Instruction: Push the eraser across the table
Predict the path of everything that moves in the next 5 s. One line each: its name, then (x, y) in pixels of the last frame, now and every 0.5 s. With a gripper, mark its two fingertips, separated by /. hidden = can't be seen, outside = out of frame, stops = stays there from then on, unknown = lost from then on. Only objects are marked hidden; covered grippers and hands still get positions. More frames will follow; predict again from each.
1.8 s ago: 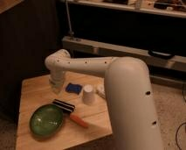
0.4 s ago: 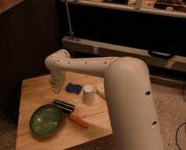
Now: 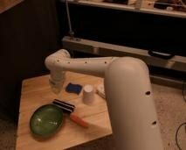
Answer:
black eraser with white stripes: (64, 106) (64, 106) (64, 106) (64, 106) (63, 106) (63, 106) (63, 106) (63, 106) (63, 106) (66, 108) (70, 109)
orange carrot: (78, 121) (78, 121) (78, 121) (78, 121) (78, 121) (78, 121) (79, 121) (79, 121) (79, 121) (81, 122) (85, 125)
robot's right gripper: (57, 92)/(56, 94) (57, 92)/(56, 94) (53, 95)/(52, 96) (49, 99)/(49, 100) (49, 103)/(48, 105) (49, 104)/(49, 105) (48, 100)/(47, 101) (49, 100)/(48, 101) (51, 101)/(50, 102) (54, 102)/(53, 104) (59, 104)/(58, 105)

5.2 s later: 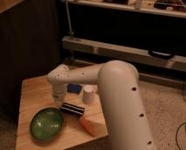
black eraser with white stripes: (72, 110) (76, 111) (79, 112) (79, 112) (79, 112) (79, 112) (79, 112) (79, 112) (79, 113) (82, 113) (83, 113)
orange carrot: (87, 126) (90, 129) (92, 130) (92, 130) (92, 130) (92, 130) (92, 130) (92, 130) (92, 130) (94, 132) (95, 133)
robot's right gripper: (61, 105)/(60, 106) (64, 106)/(64, 108) (67, 107)/(66, 108) (68, 106)/(68, 108) (67, 105)/(66, 106) (62, 105)/(61, 106) (63, 107)/(62, 108) (64, 108)/(64, 109) (66, 107)/(66, 109) (68, 108)/(68, 109) (70, 108)/(70, 110)

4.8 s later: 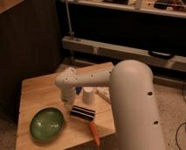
robot's right gripper: (70, 108)/(69, 110) (71, 108)/(71, 110) (72, 109)/(72, 110) (71, 109)/(71, 110) (71, 108)/(70, 110) (71, 108)/(70, 110) (71, 108)/(70, 110) (70, 108)/(70, 110) (71, 110)/(70, 112) (75, 117)/(75, 118) (78, 121)/(78, 123)

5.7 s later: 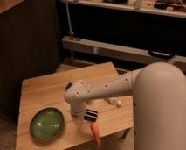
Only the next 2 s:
black eraser with white stripes: (85, 114) (85, 114) (87, 113) (89, 109) (89, 106)
robot's right gripper: (80, 123)/(79, 125) (80, 122)/(80, 123) (81, 118)/(81, 120) (83, 115)/(82, 117) (85, 111)/(84, 112)

